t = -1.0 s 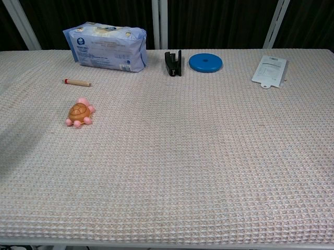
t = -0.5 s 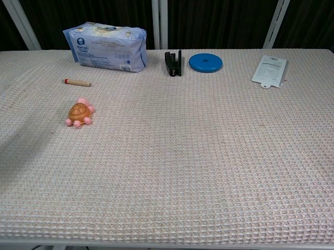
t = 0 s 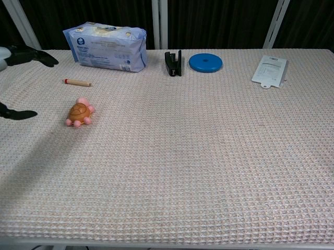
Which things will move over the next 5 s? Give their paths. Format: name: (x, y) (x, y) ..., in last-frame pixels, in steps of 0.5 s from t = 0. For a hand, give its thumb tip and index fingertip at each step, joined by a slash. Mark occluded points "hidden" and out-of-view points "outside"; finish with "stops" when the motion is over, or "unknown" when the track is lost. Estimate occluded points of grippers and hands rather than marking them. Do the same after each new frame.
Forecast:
pink toy turtle with brown shell: (80, 113) (80, 113) (80, 113) (80, 113) (80, 113) (75, 113) (74, 114) (75, 115) (71, 118) stops
five-fingered robot hand: (37, 114)/(57, 63) (78, 126)/(96, 80) (78, 121)/(93, 87) (81, 119)/(91, 103) (83, 118)/(88, 110) (81, 118)/(85, 109) (73, 121)/(81, 105) (71, 126)/(82, 107) (77, 125)/(76, 113) (77, 125)/(74, 115) (73, 126)/(77, 112)

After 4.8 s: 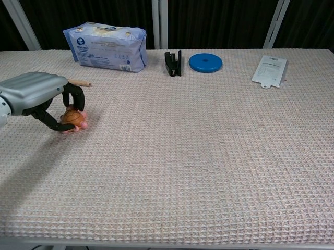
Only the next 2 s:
pink toy turtle with brown shell: (73, 119) (66, 122) (62, 121) (64, 118) (65, 117)
five-fingered robot hand: (74, 126)/(81, 110) (72, 126)/(68, 116) (72, 122)/(57, 118) (48, 116)/(55, 82) (34, 113)/(54, 59)

